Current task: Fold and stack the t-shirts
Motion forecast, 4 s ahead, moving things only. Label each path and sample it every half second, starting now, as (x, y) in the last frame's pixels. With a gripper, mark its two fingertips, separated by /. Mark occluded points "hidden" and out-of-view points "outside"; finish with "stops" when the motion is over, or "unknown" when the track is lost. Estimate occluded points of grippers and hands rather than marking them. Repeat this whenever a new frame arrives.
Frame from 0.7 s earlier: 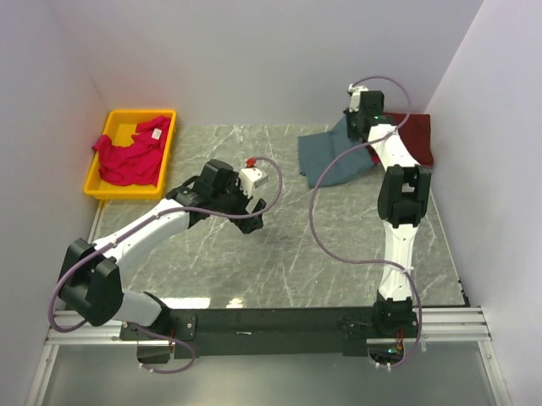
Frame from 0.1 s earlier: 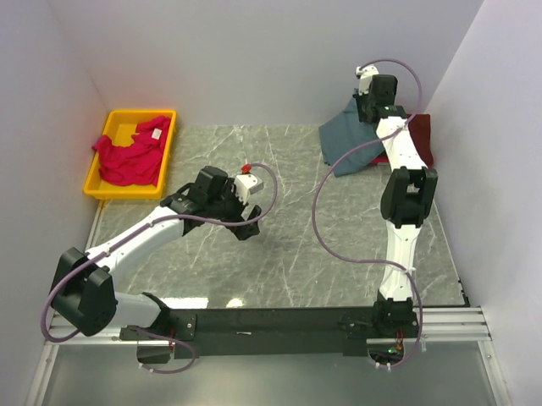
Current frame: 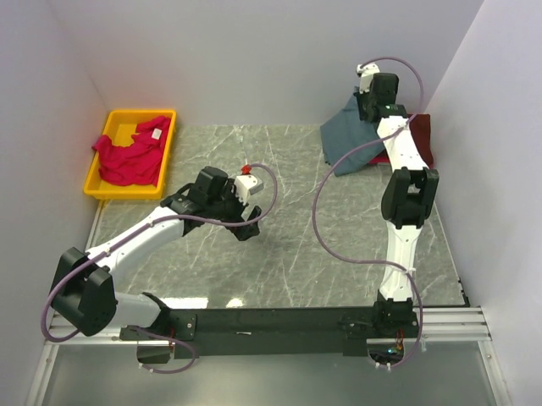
folded blue-grey t-shirt: (352, 139) (362, 126) (372, 118) (381, 119) (386, 125) (387, 129) (389, 131) stops
robot's left gripper: (243, 213)/(259, 232) (244, 214)/(259, 233) (243, 215)/(258, 235) (244, 219)/(259, 238) (246, 219)/(260, 239) (246, 217)/(260, 236) (246, 218)/(260, 236) (230, 205)/(247, 218) (200, 182)/(222, 186)
robot's right gripper: (363, 110)/(363, 110) (369, 96)/(369, 96) (376, 90)/(376, 90) (390, 91)/(390, 91) (403, 94)/(403, 94) (408, 104)/(408, 104) (410, 108)/(427, 100) (401, 110)/(420, 105) (352, 143)/(371, 138)

